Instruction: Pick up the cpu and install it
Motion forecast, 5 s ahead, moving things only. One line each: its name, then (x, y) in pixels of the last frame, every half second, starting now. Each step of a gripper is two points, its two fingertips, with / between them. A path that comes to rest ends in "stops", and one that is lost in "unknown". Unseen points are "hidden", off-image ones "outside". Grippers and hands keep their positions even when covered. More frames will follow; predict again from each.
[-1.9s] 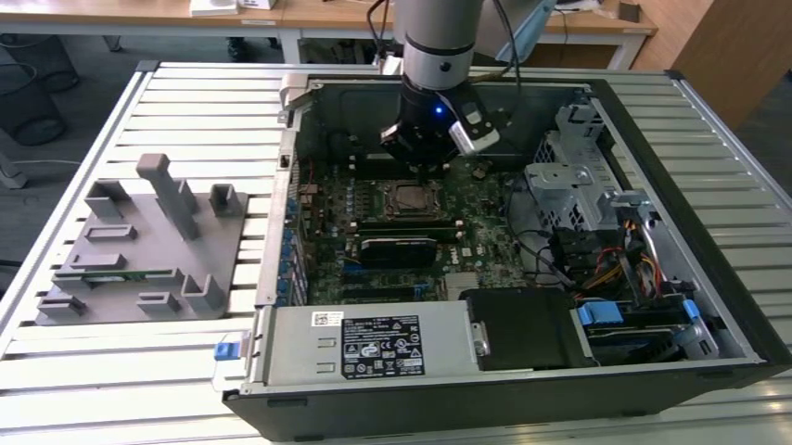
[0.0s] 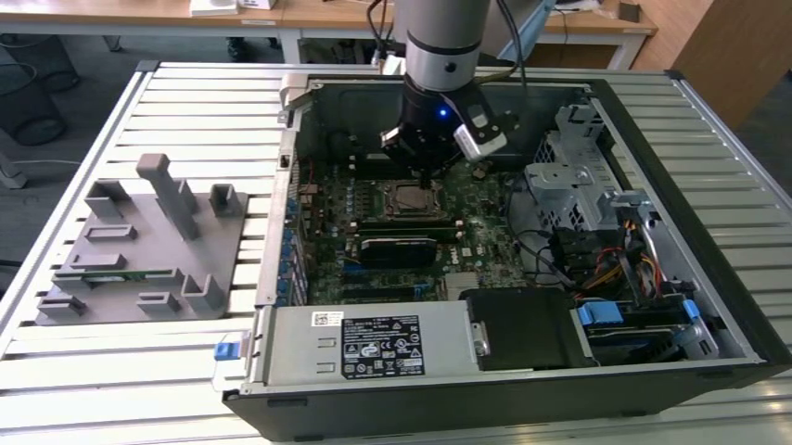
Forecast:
gripper: (422, 192)/(422, 192) (422, 190)/(422, 190) (421, 191)/(421, 191) (422, 199)/(422, 199) (424, 207)/(423, 207) (419, 208)/(419, 208) (417, 207)/(416, 207) (417, 209)/(416, 209) (412, 211)/(411, 211) (407, 213)/(407, 213) (406, 217)/(405, 217)

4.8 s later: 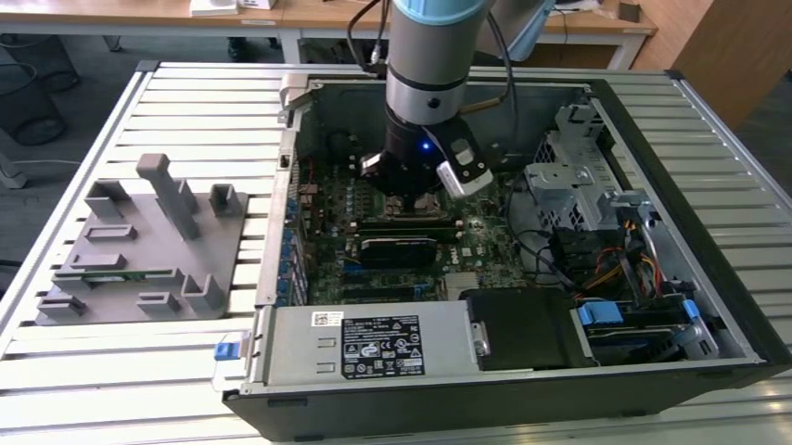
gripper: (406, 215)/(406, 215) (405, 218)/(405, 218) (405, 219)/(404, 219) (404, 219)/(403, 219) (403, 222)/(403, 222) (402, 223)/(402, 223) (397, 223)/(396, 223) (394, 222)/(394, 222) stops

